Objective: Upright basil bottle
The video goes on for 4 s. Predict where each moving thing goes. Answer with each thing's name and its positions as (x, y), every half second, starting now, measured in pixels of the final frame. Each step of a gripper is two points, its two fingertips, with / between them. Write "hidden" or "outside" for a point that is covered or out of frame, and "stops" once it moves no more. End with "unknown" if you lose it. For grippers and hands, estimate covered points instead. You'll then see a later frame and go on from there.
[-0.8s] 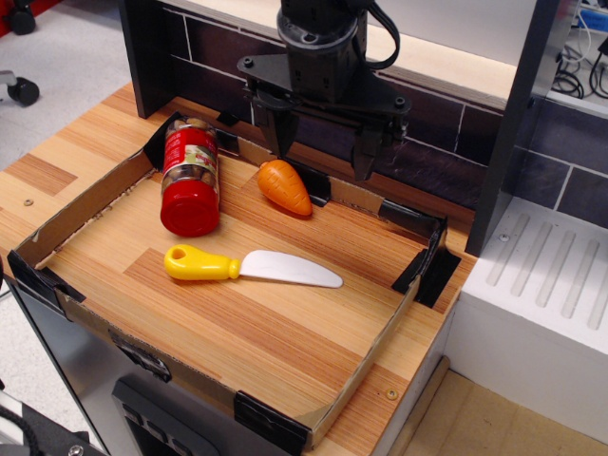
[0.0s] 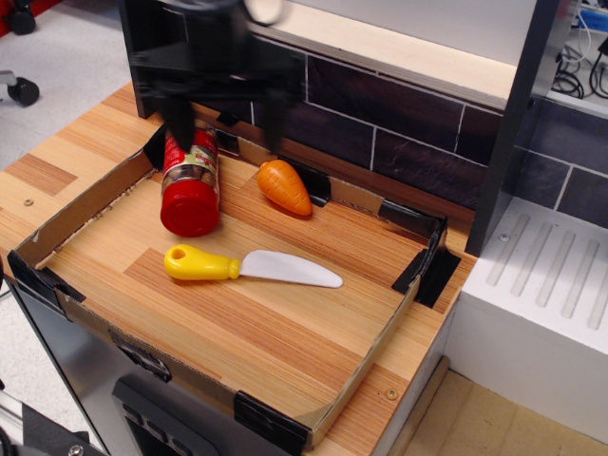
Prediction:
basil bottle with red cap: (190, 178) (190, 178) (190, 178) (191, 178) (192, 178) (184, 167) (169, 148) (189, 176) (192, 176)
black robot gripper: (185, 150)/(274, 150) (164, 178)/(247, 164) (154, 210)/(231, 195) (156, 217)/(231, 204) (159, 225)/(231, 213) (144, 189)/(215, 175) (117, 124)/(188, 105) (115, 92)/(177, 76) (122, 68)/(191, 54)

